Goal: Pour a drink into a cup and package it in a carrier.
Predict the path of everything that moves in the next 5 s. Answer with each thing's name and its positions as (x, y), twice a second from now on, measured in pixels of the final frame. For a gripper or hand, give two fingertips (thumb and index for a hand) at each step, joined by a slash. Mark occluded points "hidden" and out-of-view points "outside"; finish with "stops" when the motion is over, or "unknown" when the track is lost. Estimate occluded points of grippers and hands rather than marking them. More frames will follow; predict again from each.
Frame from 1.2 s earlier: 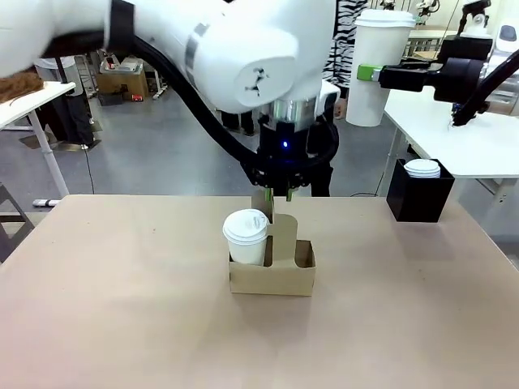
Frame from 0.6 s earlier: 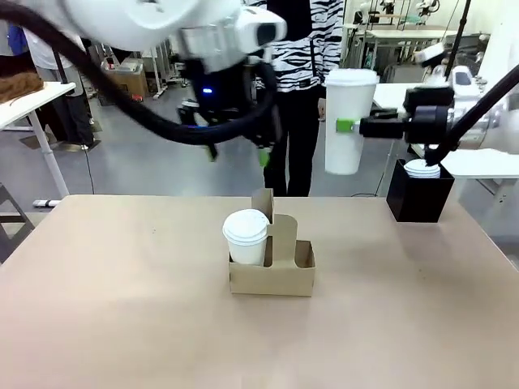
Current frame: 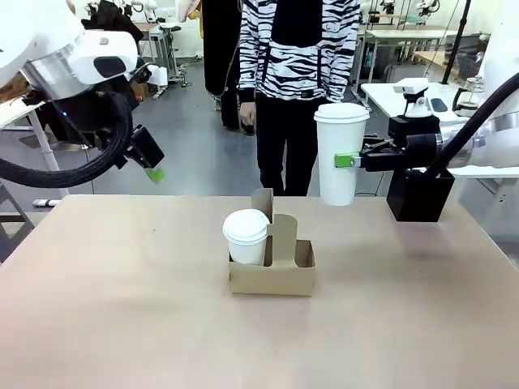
white lidded paper cup: (341, 153) (332, 161) (320, 190) (312, 206) (307, 217) (302, 227) (297, 237) (295, 242) stops
hand on the left: (253, 122)/(249, 126) (250, 133)/(246, 136) (237, 147)/(233, 152) (237, 157)/(233, 162) (235, 169)/(231, 174) (232, 182)/(227, 188) (230, 195)/(224, 201) (221, 199)/(216, 206) (226, 200)/(220, 206) (237, 195)/(231, 202) (252, 192)/(246, 198)
hand on the right: outside outside (311, 144)/(315, 148) (322, 151)/(325, 155) (325, 162)/(329, 166) (326, 173)/(330, 178) (327, 185)/(332, 189) (324, 186)/(328, 190) (328, 192)/(333, 196) (335, 193)/(339, 198) (347, 193)/(352, 198)
robot's left gripper: (160, 178)/(127, 164) (165, 187)/(134, 171) (137, 216)/(116, 196) (123, 228)/(110, 207) (117, 236)/(106, 216) stops
robot's right gripper: (327, 151)/(335, 160) (320, 156)/(329, 170) (302, 187)/(315, 208) (296, 199)/(309, 220) (290, 208)/(302, 229) (285, 221)/(299, 240) (282, 234)/(298, 254) (282, 236)/(298, 258) (298, 221)/(314, 245) (344, 215)/(355, 237) (428, 209)/(423, 221)

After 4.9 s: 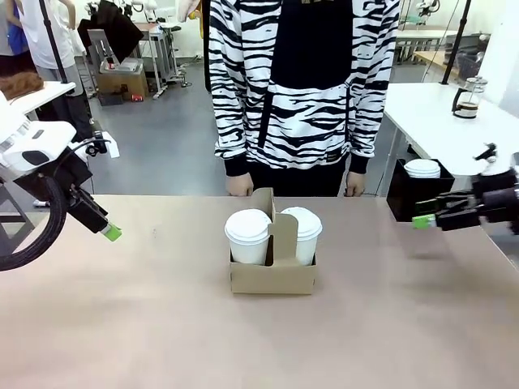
white lidded paper cup: (297, 244) (297, 244) (297, 244) (297, 244) (309, 218) (321, 192) hidden (436, 84) (453, 91) (470, 99) (473, 102)
white lidded paper cup: (249, 246) (249, 246) (249, 246) (249, 246) (263, 221) (277, 196) (343, 129) (433, 89) hidden hidden hidden
brown cardboard cup carrier: (273, 252) (273, 252) (273, 252) (273, 252) (285, 227) (296, 201) (349, 135) (422, 94) (466, 95) (479, 101) (481, 104)
hand on the left: (251, 193)/(246, 199) (255, 190)/(249, 196) (259, 175)/(256, 182) (264, 160)/(264, 168) (281, 152)/(285, 159) (299, 144)/(306, 150) (363, 84)/(371, 90) (436, 52)/(443, 56) (477, 64)/(483, 67) (490, 71)/(497, 74) (436, 111)/(437, 117)
robot's right gripper: (412, 210)/(410, 222) (455, 204)/(444, 216) stops

